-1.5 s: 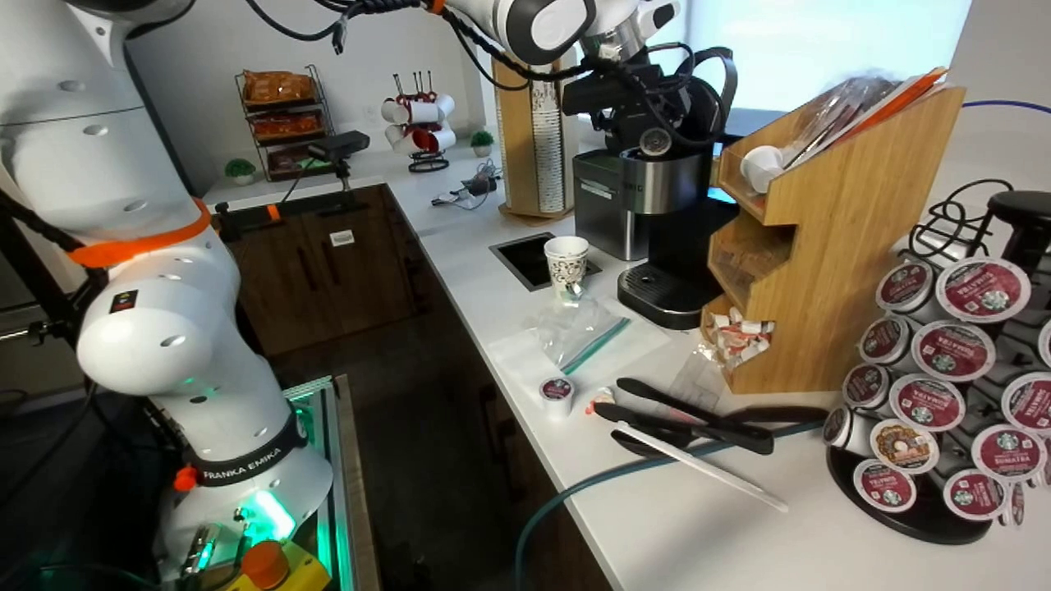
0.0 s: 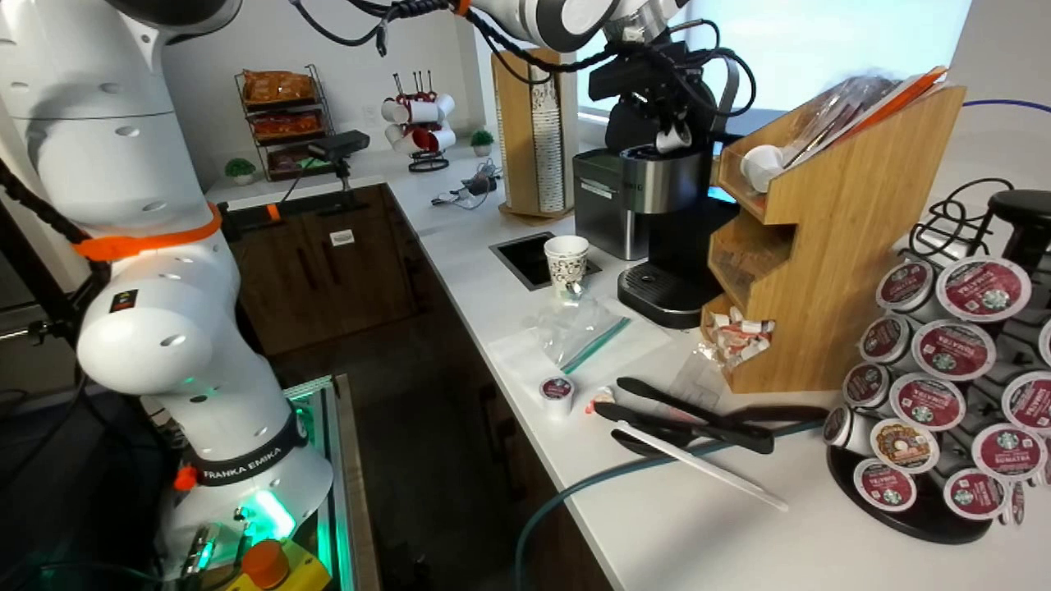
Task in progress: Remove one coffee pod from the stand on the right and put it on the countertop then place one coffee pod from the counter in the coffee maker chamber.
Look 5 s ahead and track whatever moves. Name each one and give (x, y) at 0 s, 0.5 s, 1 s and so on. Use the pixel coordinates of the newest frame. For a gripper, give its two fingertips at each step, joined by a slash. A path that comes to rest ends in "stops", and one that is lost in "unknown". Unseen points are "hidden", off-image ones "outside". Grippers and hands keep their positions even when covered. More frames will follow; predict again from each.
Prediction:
white coffee pod: (672, 136) (672, 134) (667, 131) (656, 130) (669, 123) (665, 129) (656, 140) (660, 143) (658, 147) stops
gripper: (681, 131)/(671, 134) (681, 129)/(672, 132) (668, 121)/(659, 125) (665, 119)/(657, 124) (675, 113)/(667, 118) (664, 117)/(657, 122) (660, 130)/(654, 136) (666, 132)/(655, 142) (663, 114)/(631, 141) (670, 89)/(635, 117) (678, 86)/(648, 104)

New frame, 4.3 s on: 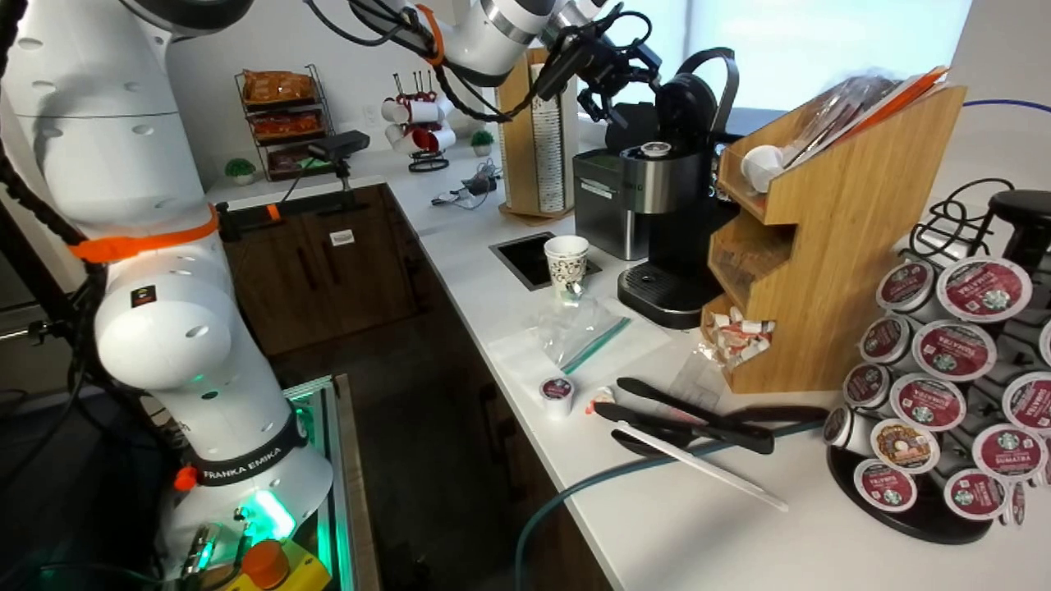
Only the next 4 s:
gripper: (665, 98)/(629, 127) (677, 79)/(646, 102) (679, 117)/(649, 124) (688, 139)/(659, 140) (692, 144)/(661, 143) (695, 131)/(663, 132) (684, 141)/(653, 142) (679, 145)/(649, 146) (680, 122)/(646, 125)

